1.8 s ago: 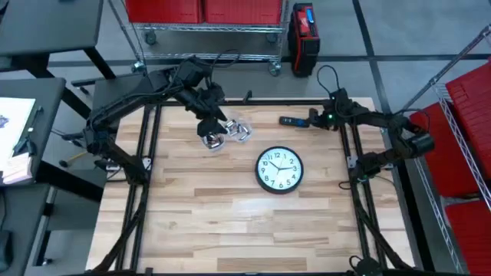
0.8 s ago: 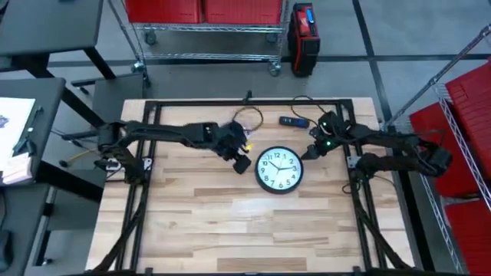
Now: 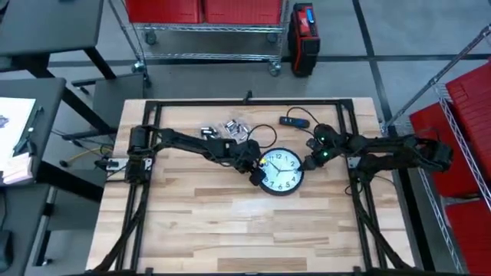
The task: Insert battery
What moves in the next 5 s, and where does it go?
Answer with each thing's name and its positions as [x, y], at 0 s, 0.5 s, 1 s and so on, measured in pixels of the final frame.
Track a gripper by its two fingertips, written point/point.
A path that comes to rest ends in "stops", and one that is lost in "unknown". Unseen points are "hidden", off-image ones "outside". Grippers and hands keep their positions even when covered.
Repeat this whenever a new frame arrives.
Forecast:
round black wall clock: [279, 172] [278, 176] [277, 179] [275, 181] [274, 183] [274, 183] [274, 182] stops
left gripper: [259, 165]/[259, 157] [259, 167]/[260, 160] [259, 168]/[260, 162] [257, 168]/[259, 163] [255, 169]/[257, 164] [253, 172]/[255, 168] [252, 177]/[254, 172] stops
right gripper: [298, 168]/[299, 170] [296, 172]/[297, 174] [295, 177]/[297, 179] [297, 179]/[298, 181] [296, 177]/[298, 180] [296, 178]/[297, 180] [295, 180]/[297, 183] [293, 182]/[297, 185] stops

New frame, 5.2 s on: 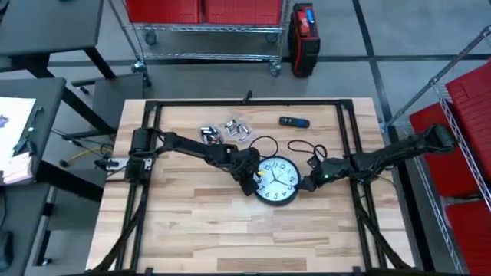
round black wall clock: [276, 181] [275, 184] [281, 179] [281, 176] [281, 173] [279, 170] [280, 156] [275, 158] stops
left gripper: [254, 179]/[255, 175] [254, 180]/[255, 176] [259, 182]/[260, 177] [259, 182]/[260, 177] [259, 182]/[260, 177] [245, 175]/[247, 170] [237, 163]/[239, 159] [237, 164]/[239, 159] [234, 158]/[236, 153] [224, 143]/[229, 136] [210, 128]/[222, 118]
right gripper: [295, 186]/[299, 189] [297, 188]/[299, 192] [300, 179]/[302, 186] [294, 174]/[300, 180] [293, 170]/[300, 176] [295, 173]/[299, 168] [299, 166]/[298, 159] [294, 166]/[293, 158] [293, 165]/[292, 154] [294, 162]/[292, 149] [293, 159]/[291, 147]

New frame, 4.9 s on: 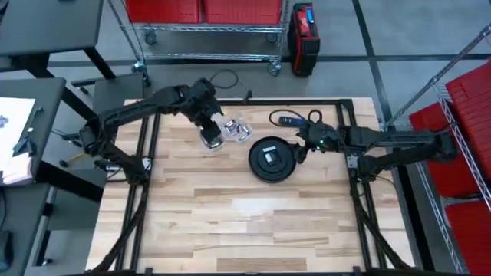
black and copper battery: hidden hidden hidden hidden hidden hidden hidden [257, 91] [262, 89] [266, 87] [266, 87]
left gripper: [211, 126]/[222, 115] [206, 136]/[218, 128] [206, 140]/[216, 135] [208, 140]/[214, 136] [209, 138]/[214, 134] [218, 125]/[222, 121] [241, 105]/[242, 101] [259, 95]/[258, 91] [264, 92]/[263, 88] [269, 89]/[267, 85] [269, 89]/[267, 85]
right gripper: [293, 159]/[291, 146] [292, 159]/[291, 153] [292, 159]/[291, 153] [292, 159]/[291, 153] [292, 159]/[291, 153] [292, 153]/[287, 140] [282, 134]/[279, 113] [268, 115]/[279, 99] [267, 107]/[280, 91] [265, 98]/[279, 83] [265, 97]/[276, 84]

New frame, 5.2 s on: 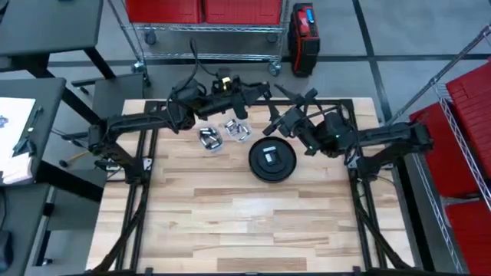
black and copper battery: [266, 87] [267, 87] [267, 87] [270, 85] [283, 81] [298, 91] [296, 123] [292, 142] [290, 150] [286, 152] [275, 155]
left gripper: [269, 89]/[267, 85] [269, 89]/[267, 85] [268, 89]/[267, 85] [268, 91]/[266, 85] [259, 105]/[258, 96] [245, 132]/[248, 121] [252, 152]/[255, 141] [256, 162]/[259, 153] [256, 168]/[258, 162] [257, 159]/[259, 153] [251, 159]/[253, 153]
right gripper: [265, 97]/[275, 84] [267, 93]/[272, 86] [268, 90]/[270, 86] [270, 88]/[273, 85] [282, 84]/[287, 81] [297, 93]/[301, 92] [296, 126]/[299, 123] [292, 145]/[296, 141] [290, 153]/[293, 149] [286, 154]/[289, 150] [275, 157]/[277, 153]

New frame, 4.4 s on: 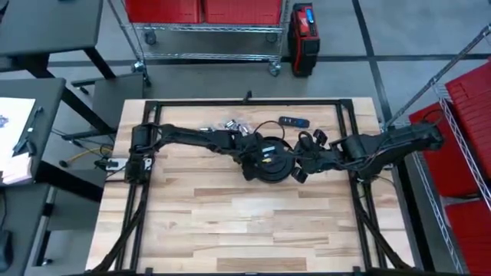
round black wall clock: [272, 159] [268, 163] [264, 167] [263, 170] [266, 173] [269, 175] stops
black and copper battery: [288, 151] [277, 154] [265, 158] [258, 159] [258, 161] stops
left gripper: [258, 159]/[260, 153] [252, 159]/[254, 153] [246, 159]/[249, 154] [243, 159]/[246, 155] [245, 162]/[248, 158] [247, 165]/[250, 160] stops
right gripper: [288, 153]/[292, 150] [277, 157]/[279, 152] [265, 160]/[267, 155] [258, 161]/[259, 157] [258, 164]/[260, 159] [259, 166]/[261, 161] [261, 167]/[262, 163] [261, 166]/[262, 162] stops

